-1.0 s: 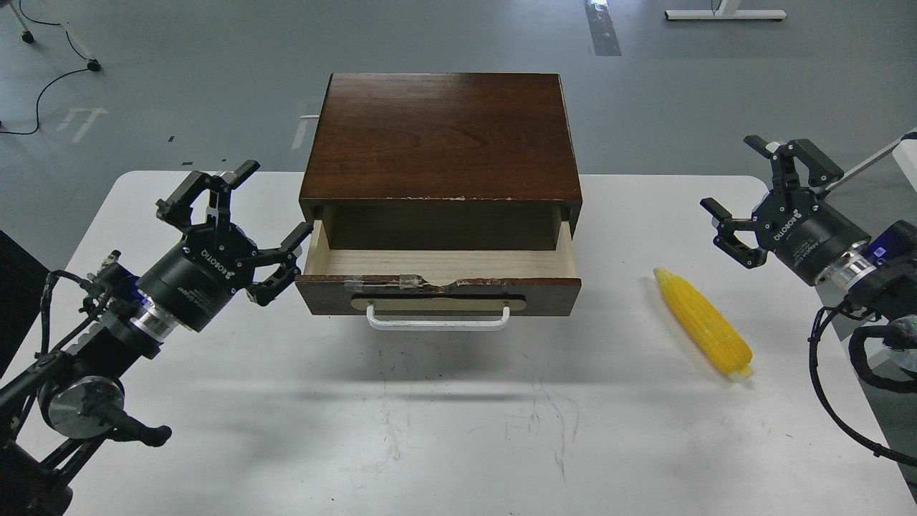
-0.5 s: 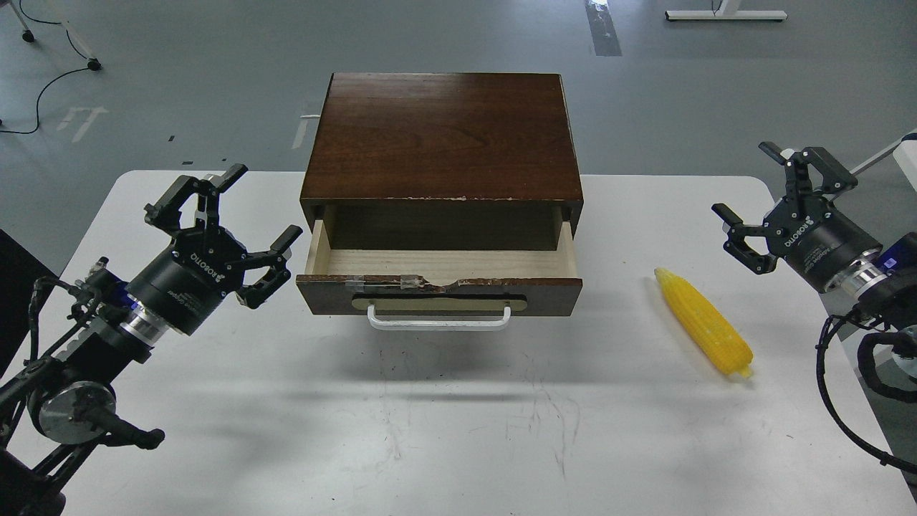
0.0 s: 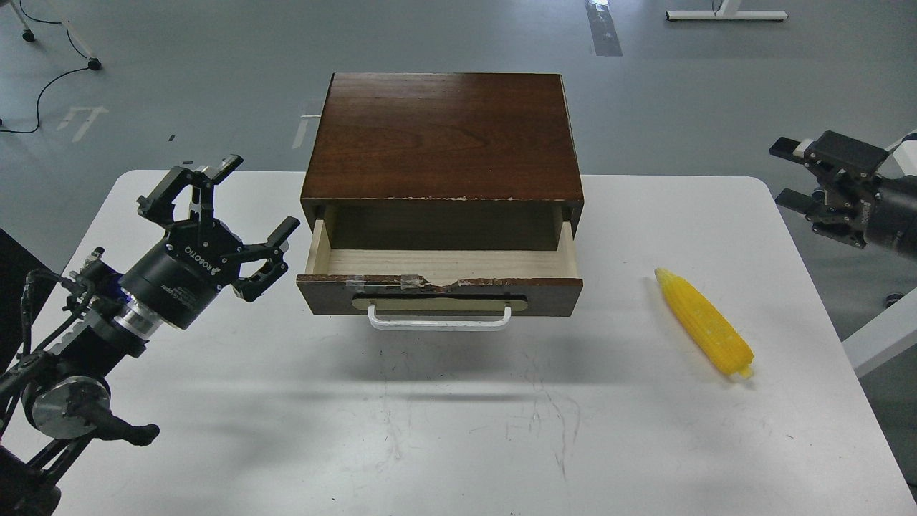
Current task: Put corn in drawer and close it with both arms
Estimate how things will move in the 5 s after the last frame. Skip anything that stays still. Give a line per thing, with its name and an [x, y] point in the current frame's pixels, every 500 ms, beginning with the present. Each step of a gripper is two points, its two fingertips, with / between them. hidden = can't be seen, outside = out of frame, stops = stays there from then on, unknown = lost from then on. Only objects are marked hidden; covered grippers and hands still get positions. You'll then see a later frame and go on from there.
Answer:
yellow corn cob: [704, 322] [704, 322] [703, 322] [700, 313] [674, 247] [568, 112] [481, 208] [477, 227] [484, 257] stops
robot's left gripper: [230, 152]/[288, 208] [224, 147]/[284, 203] [225, 148]/[284, 204] [224, 148]/[284, 204] [222, 146]/[281, 203] [219, 142]/[278, 199] [214, 140]/[273, 198] [207, 134]/[267, 192] [204, 133]/[265, 191] [184, 118]/[251, 175] [235, 38]/[282, 97]
robot's right gripper: [772, 152]/[782, 196] [732, 273]/[777, 273] [712, 327]/[757, 321] [703, 339]/[719, 336] [693, 260]/[697, 259] [548, 150]/[553, 147] [511, 227]/[514, 217] [502, 259]/[517, 210] [451, 215]/[483, 165] [604, 32]/[614, 86] [713, 142]/[688, 198]

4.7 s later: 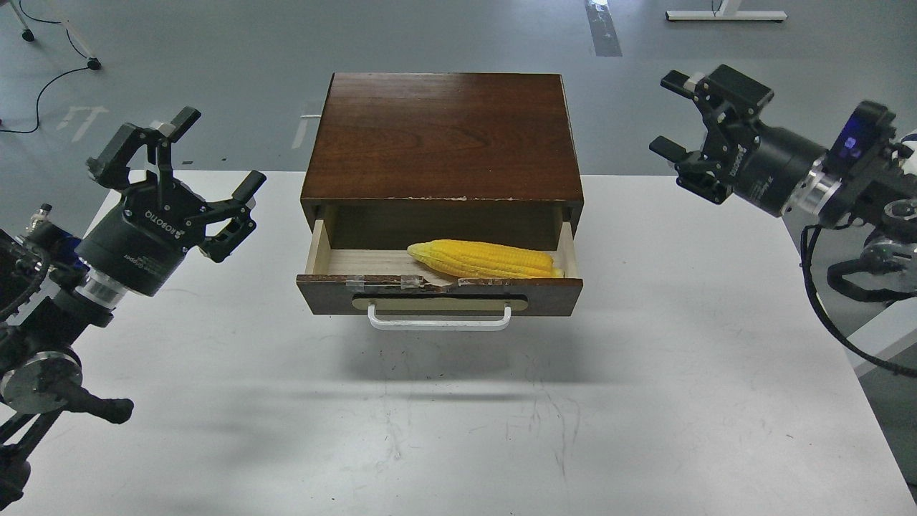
yellow corn cob: [484, 259] [484, 259] [484, 259] [484, 259] [484, 259] [483, 258] [481, 250] [480, 238] hidden hidden hidden
wooden drawer with white handle: [440, 271] [440, 271] [440, 271] [440, 271] [440, 271] [439, 270] [437, 263] [437, 252] [438, 242] [439, 233] [440, 228]
robot's left gripper: [188, 100]/[253, 158] [381, 76]/[395, 99] [563, 390]/[556, 376] [517, 408]/[517, 408] [455, 342]/[455, 342] [445, 329]/[445, 329] [435, 315]/[435, 315] [424, 300]/[424, 300] [416, 281]/[416, 281] [413, 262]/[413, 262] [408, 254]/[408, 254]
robot's right gripper: [685, 90]/[665, 150] [712, 152]/[687, 206] [710, 167]/[686, 221] [709, 170]/[685, 223] [706, 171]/[682, 225] [703, 177]/[680, 230] [702, 182]/[679, 235] [700, 185]/[677, 238] [700, 187]/[677, 240] [700, 191]/[677, 244] [699, 196]/[677, 248]

